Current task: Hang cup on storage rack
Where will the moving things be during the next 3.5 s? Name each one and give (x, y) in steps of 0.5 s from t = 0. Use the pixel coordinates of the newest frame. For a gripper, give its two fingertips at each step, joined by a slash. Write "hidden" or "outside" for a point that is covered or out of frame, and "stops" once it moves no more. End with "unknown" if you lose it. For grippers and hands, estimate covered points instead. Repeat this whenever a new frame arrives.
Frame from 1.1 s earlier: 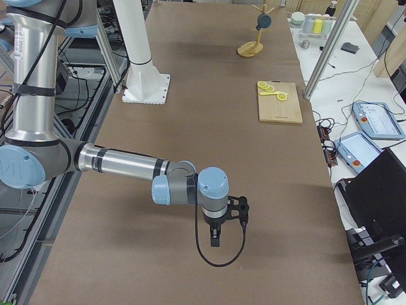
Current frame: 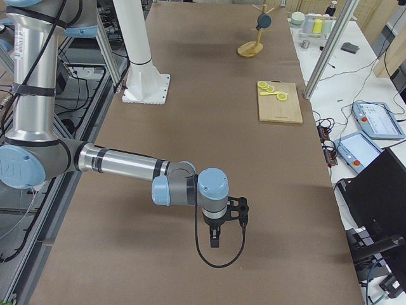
robot's right gripper: (216, 219)/(216, 242) (216, 219)/(216, 243) (216, 219)/(216, 243) (215, 224)/(216, 248) (216, 237)/(220, 261) (218, 227)/(222, 250) (212, 203)/(212, 226) (210, 202)/(209, 224)

